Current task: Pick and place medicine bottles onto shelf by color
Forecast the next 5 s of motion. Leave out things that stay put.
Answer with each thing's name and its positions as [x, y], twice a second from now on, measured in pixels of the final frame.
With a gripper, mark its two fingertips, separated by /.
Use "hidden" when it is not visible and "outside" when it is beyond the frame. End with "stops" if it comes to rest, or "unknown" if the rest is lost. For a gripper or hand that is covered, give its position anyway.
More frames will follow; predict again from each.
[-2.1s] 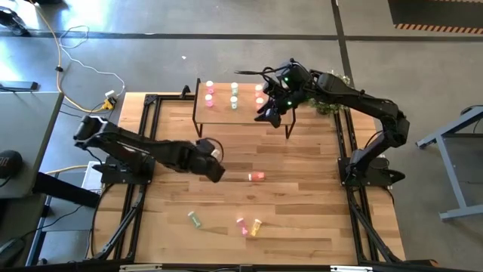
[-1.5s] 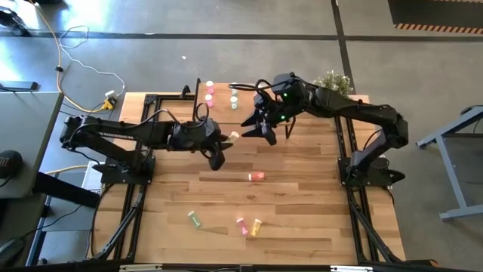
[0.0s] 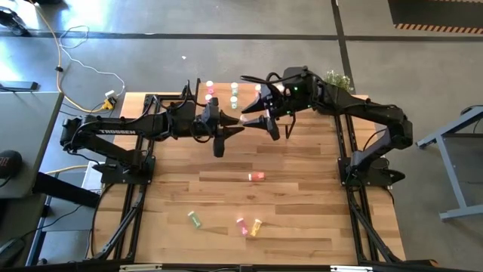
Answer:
yellow bottle with white cap: [241, 121] [242, 119] [242, 119] [245, 118] [274, 107] [295, 98] [285, 104] [280, 107] stops
robot's right gripper: [243, 125]/[242, 113] [241, 120]/[241, 113] [241, 120]/[240, 115] [242, 120]/[242, 115] [269, 102]/[270, 96] [298, 104]/[299, 99] [283, 107]/[285, 104] [274, 106]/[276, 102] stops

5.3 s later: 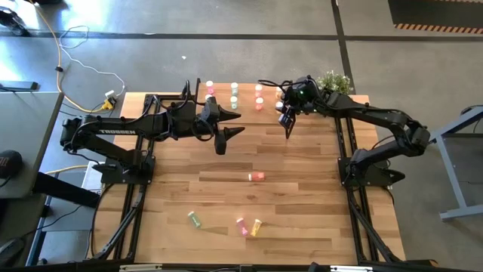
robot's left gripper: [241, 116]/[245, 128] [241, 116]/[245, 128] [241, 116]/[245, 128] [239, 120]/[243, 131] [226, 140]/[232, 149] [213, 157]/[217, 167] [208, 164]/[211, 175] stops
robot's right gripper: [276, 108]/[278, 105] [276, 109]/[279, 104] [276, 108]/[280, 102] [275, 104]/[279, 98] [277, 111]/[281, 104] [276, 135]/[281, 131] [278, 160]/[282, 154] [270, 172]/[271, 164] [257, 175]/[256, 167] [246, 183]/[244, 176] [248, 181]/[246, 174]

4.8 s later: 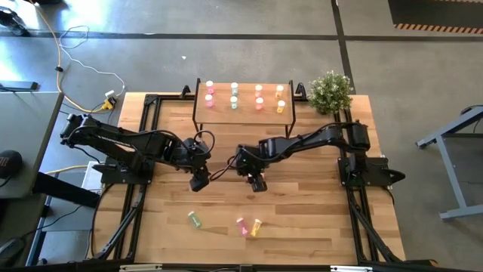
red bottle with white cap: [257, 177] [257, 177] [257, 177] [255, 175] [251, 156] [252, 134] [259, 131] [266, 127] [269, 125] [269, 122] [267, 120]
robot's left gripper: [206, 164]/[210, 174] [206, 163]/[210, 174] [206, 162]/[211, 173] [206, 160]/[210, 171] [205, 138]/[210, 149] [200, 122]/[204, 133] [197, 115]/[201, 127] [198, 116]/[201, 128] [197, 112]/[201, 125] stops
robot's right gripper: [247, 182]/[245, 175] [251, 182]/[249, 175] [252, 182]/[250, 176] [251, 181]/[250, 177] [244, 166]/[244, 161] [245, 124]/[249, 120] [266, 121]/[271, 118] [267, 118]/[273, 117] [264, 121]/[269, 120] [266, 116]/[272, 116] [266, 115]/[271, 115]

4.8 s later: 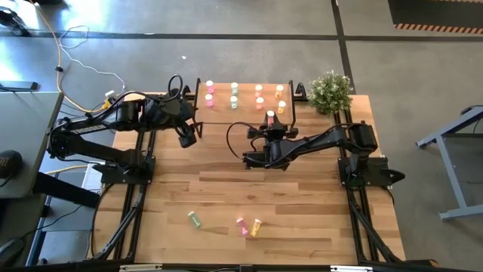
red bottle with white cap: [270, 119] [263, 122] [254, 119] [244, 122] [234, 125] [230, 126] [230, 126] [229, 126] [230, 124] [230, 123] [240, 130]
robot's left gripper: [198, 110]/[202, 122] [200, 109]/[204, 121] [203, 114]/[206, 127] [213, 122]/[214, 134] [225, 125]/[225, 136] [235, 126]/[233, 137] [239, 131]/[238, 138] [239, 132]/[238, 137] [239, 132]/[238, 137] [236, 128]/[236, 133] [243, 137]/[242, 142]
robot's right gripper: [267, 113]/[273, 113] [259, 117]/[265, 117] [249, 114]/[254, 113] [235, 112]/[240, 109] [226, 120]/[229, 115] [225, 127]/[227, 122] [225, 127]/[227, 122] [225, 127]/[227, 122] [226, 128]/[229, 121] [243, 119]/[248, 109] [253, 103]/[257, 94]

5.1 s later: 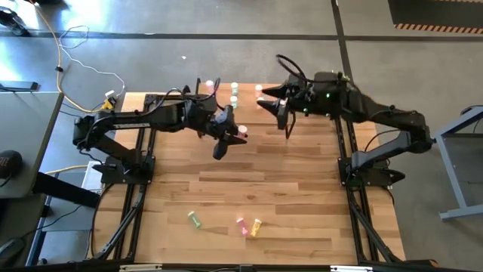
red bottle with white cap: [242, 132] [247, 131] [251, 131] [251, 131] [251, 131] [254, 129] [263, 120] [269, 109] [264, 112] stops
robot's left gripper: [247, 137]/[246, 142] [256, 137]/[256, 141] [256, 134]/[256, 139] [256, 134]/[256, 139] [256, 134]/[256, 139] [256, 134]/[256, 141] [249, 131]/[250, 141] [241, 116]/[244, 128] [235, 105]/[238, 118] stops
robot's right gripper: [257, 102]/[261, 92] [265, 123]/[266, 111] [254, 134]/[253, 123] [250, 135]/[250, 127] [250, 134]/[250, 129] [251, 133]/[251, 128] [259, 127]/[259, 122] [272, 104]/[274, 99] [260, 113]/[262, 109] [258, 118]/[259, 113] [258, 112]/[259, 107]

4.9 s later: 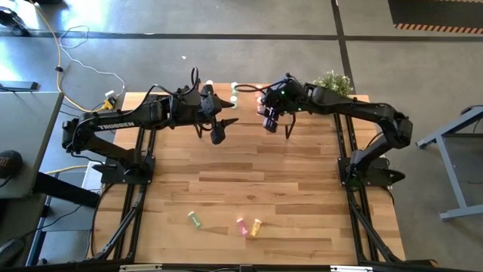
robot's left gripper: [234, 106]/[238, 118] [234, 105]/[238, 118] [234, 105]/[237, 118] [234, 105]/[237, 118] [234, 105]/[237, 118] [233, 106]/[237, 118] [218, 130]/[225, 138] [204, 162]/[213, 166] [195, 197]/[206, 200] [185, 218]/[197, 218] [190, 220]/[202, 219]
robot's right gripper: [257, 113]/[259, 108] [258, 117]/[259, 112] [256, 117]/[258, 113] [258, 118]/[259, 113] [258, 118]/[260, 109] [257, 114]/[259, 105] [253, 106]/[256, 97] [253, 107]/[256, 99] [251, 116]/[254, 107] stops

